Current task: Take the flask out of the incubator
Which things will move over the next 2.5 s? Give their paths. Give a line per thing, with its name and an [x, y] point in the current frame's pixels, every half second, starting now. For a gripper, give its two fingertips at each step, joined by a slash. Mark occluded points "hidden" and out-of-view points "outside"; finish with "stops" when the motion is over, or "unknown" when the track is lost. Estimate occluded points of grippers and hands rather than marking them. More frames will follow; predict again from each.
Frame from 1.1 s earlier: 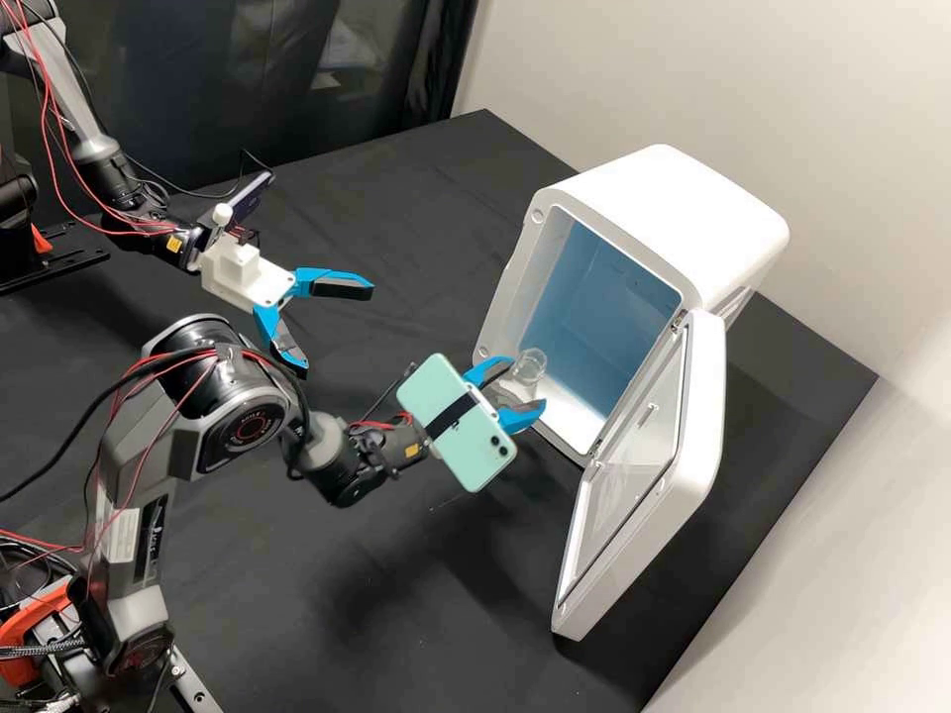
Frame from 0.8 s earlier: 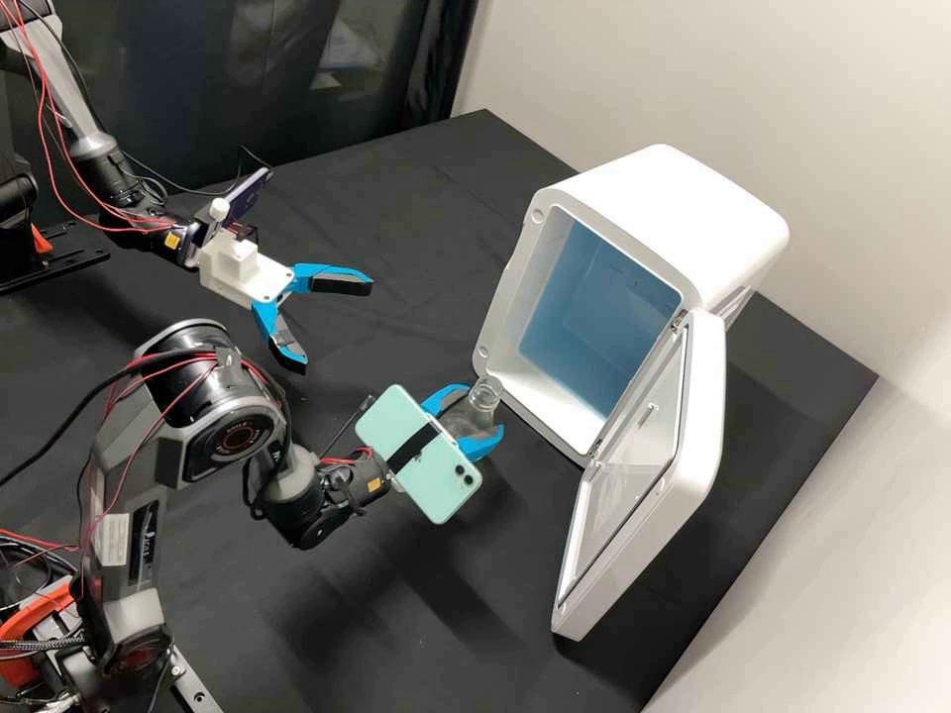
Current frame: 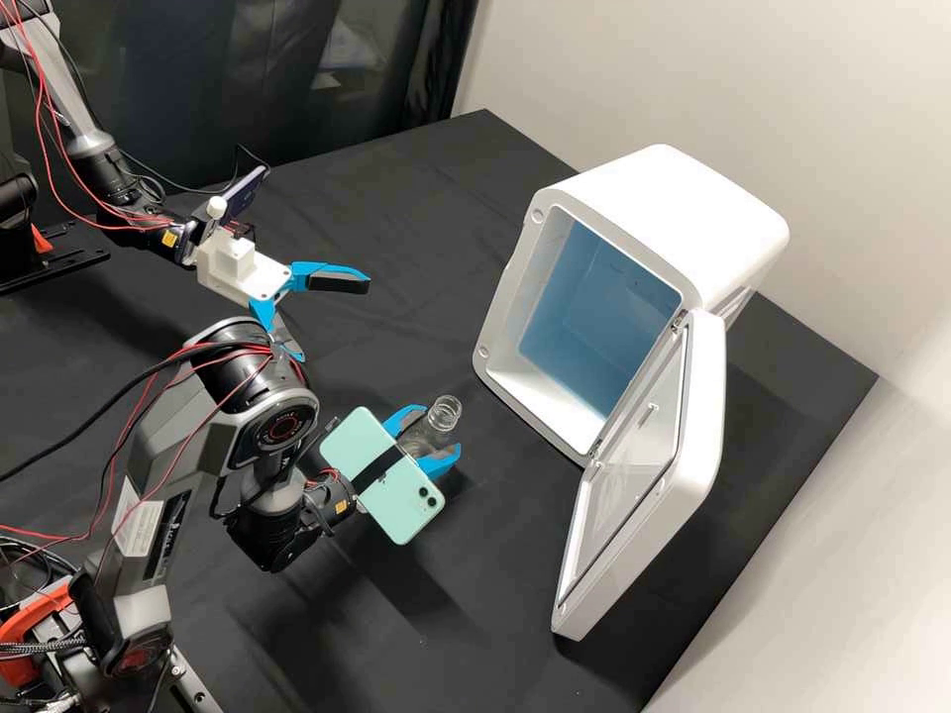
robot's left gripper: [235, 384]/[310, 289] [233, 385]/[309, 291] [233, 382]/[308, 288] [245, 365]/[308, 267] unknown
robot's right gripper: [387, 452] [384, 456] [380, 451] [336, 406] unknown

